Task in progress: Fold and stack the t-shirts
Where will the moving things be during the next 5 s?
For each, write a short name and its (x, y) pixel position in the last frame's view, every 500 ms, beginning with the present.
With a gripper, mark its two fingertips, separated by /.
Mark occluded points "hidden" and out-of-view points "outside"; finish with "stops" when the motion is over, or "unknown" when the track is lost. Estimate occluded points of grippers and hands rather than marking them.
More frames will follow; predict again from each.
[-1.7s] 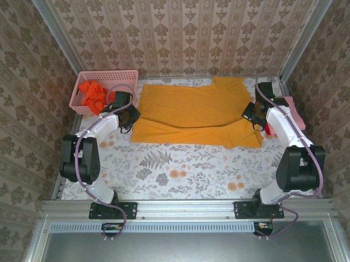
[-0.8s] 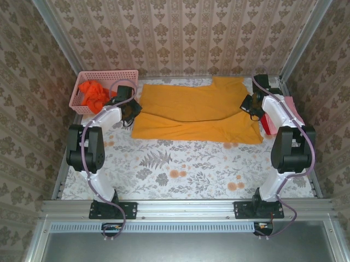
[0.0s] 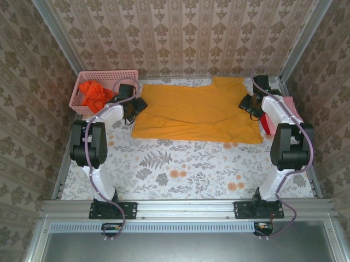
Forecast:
mustard-yellow t-shirt: (199, 111) (199, 111) (199, 111) (199, 111) (198, 112) (198, 112) (200, 125) (200, 133) (200, 138) (200, 140) (200, 143)
robot's left gripper: (134, 115)/(143, 106) (140, 127)/(151, 118) (145, 129)/(150, 124) (143, 131)/(148, 126) (141, 131)/(147, 126) (147, 118)/(155, 113) (143, 139)/(150, 134) (136, 159)/(146, 154) (147, 139)/(157, 136) (148, 148)/(157, 144) (138, 121)/(148, 117)
robot's right gripper: (243, 107)/(252, 112) (227, 126)/(235, 129) (230, 137)/(230, 137) (223, 132)/(223, 132) (214, 131)/(220, 132) (223, 127)/(228, 128) (226, 149)/(229, 150) (230, 161)/(237, 164) (221, 144)/(227, 145) (228, 160)/(234, 162) (222, 138)/(229, 140)

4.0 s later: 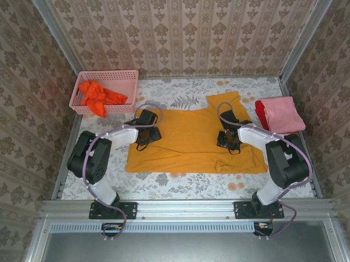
mustard-yellow t-shirt: (200, 138) (200, 140) (200, 143) (200, 146) (203, 145) (206, 144) (206, 144) (206, 144) (206, 144) (205, 144) (203, 144)
robot's left gripper: (147, 139)/(157, 136) (148, 148)/(157, 144) (138, 120)/(147, 116) (133, 121)/(142, 117) (132, 122)/(141, 118) (139, 112)/(148, 109) (149, 108)/(157, 106) (150, 110)/(154, 109) (153, 110)/(153, 110) (148, 112)/(148, 112) (142, 115)/(142, 115)
robot's right gripper: (221, 144)/(227, 146) (228, 160)/(234, 162) (222, 138)/(229, 140) (214, 127)/(220, 128) (219, 130)/(226, 131) (228, 131)/(235, 132) (227, 120)/(234, 122) (227, 123)/(234, 124) (238, 119)/(244, 121) (251, 112)/(256, 114) (245, 107)/(251, 108)

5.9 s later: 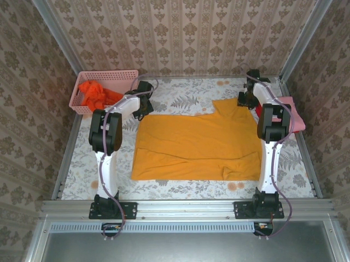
mustard-yellow t-shirt: (201, 144) (201, 143) (201, 143) (201, 145) (201, 149) (201, 153) (201, 156) (201, 158) stops
robot's left gripper: (143, 113)/(143, 113) (143, 113)/(143, 113) (141, 106)/(141, 106) (140, 112)/(140, 112) (138, 116)/(138, 116) (137, 121)/(137, 121) (136, 125)/(136, 125) (136, 132)/(136, 132) (135, 136)/(135, 136) (135, 150)/(135, 150) (136, 156)/(136, 156)
robot's right gripper: (241, 106)/(246, 107) (242, 106)/(243, 106) (246, 102)/(246, 102) (253, 108)/(253, 108) (258, 123)/(258, 123) (261, 135)/(261, 135) (263, 141)/(263, 141) (265, 150)/(265, 150) (267, 151)/(267, 151) (263, 155)/(264, 156) (261, 161)/(261, 161)

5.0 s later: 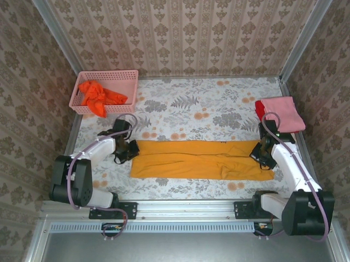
robot's left gripper: (136, 156)/(136, 156) (135, 145)/(148, 139) (163, 147)/(166, 146) (161, 156)/(164, 155) (161, 156)/(164, 155) (161, 156)/(164, 155) (159, 156)/(162, 155) stops
robot's right gripper: (261, 161)/(261, 162) (256, 151)/(267, 158) (236, 150)/(243, 152) (235, 154)/(235, 155) (229, 151)/(229, 151) (232, 146)/(240, 146) (253, 151)/(259, 156) (263, 156)/(263, 156) (254, 146)/(263, 152) (224, 149)/(231, 151) (229, 152)/(229, 152)

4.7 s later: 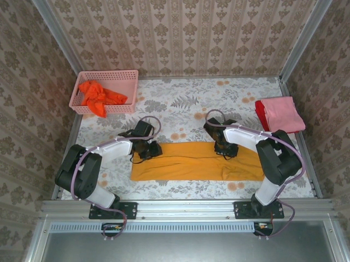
mustard-yellow t-shirt: (202, 161) (202, 161) (202, 161) (202, 160) (195, 152) (183, 139) (183, 135) (185, 133) (190, 126) stops
robot's left gripper: (157, 155)/(160, 154) (157, 156)/(160, 154) (157, 156)/(160, 155) (157, 156)/(160, 154) (156, 156)/(160, 154) (151, 157)/(160, 153) (137, 157)/(146, 153) (145, 164)/(151, 162) (153, 169)/(161, 167) (156, 160)/(166, 159) (166, 162)/(168, 162)
robot's right gripper: (226, 153)/(231, 154) (227, 149)/(227, 149) (218, 150)/(221, 150) (233, 154)/(240, 157) (224, 138)/(229, 139) (200, 103)/(206, 106) (202, 106)/(210, 108) (208, 118)/(210, 119) (206, 99)/(210, 101) (206, 106)/(215, 108) (211, 121)/(220, 123)

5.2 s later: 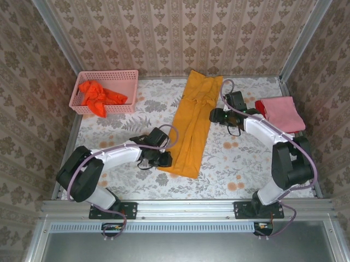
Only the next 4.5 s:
mustard-yellow t-shirt: (191, 124) (196, 125) (200, 126) (200, 126) (200, 126) (200, 126) (200, 129) (201, 129) (201, 123) (201, 117)
robot's left gripper: (168, 164)/(170, 164) (184, 169)/(187, 169) (179, 161)/(190, 162) (153, 138)/(167, 145) (143, 136)/(158, 149) (145, 139)/(159, 152) (145, 141)/(158, 158) (150, 142)/(160, 160) (152, 144)/(161, 162) (153, 145)/(162, 163)
robot's right gripper: (212, 117)/(222, 119) (217, 114)/(231, 116) (221, 118)/(241, 116) (194, 163)/(203, 146) (196, 179)/(197, 164) (197, 172)/(198, 166) (199, 170)/(199, 170) (201, 157)/(201, 156) (202, 132)/(202, 132) (203, 122)/(203, 122)

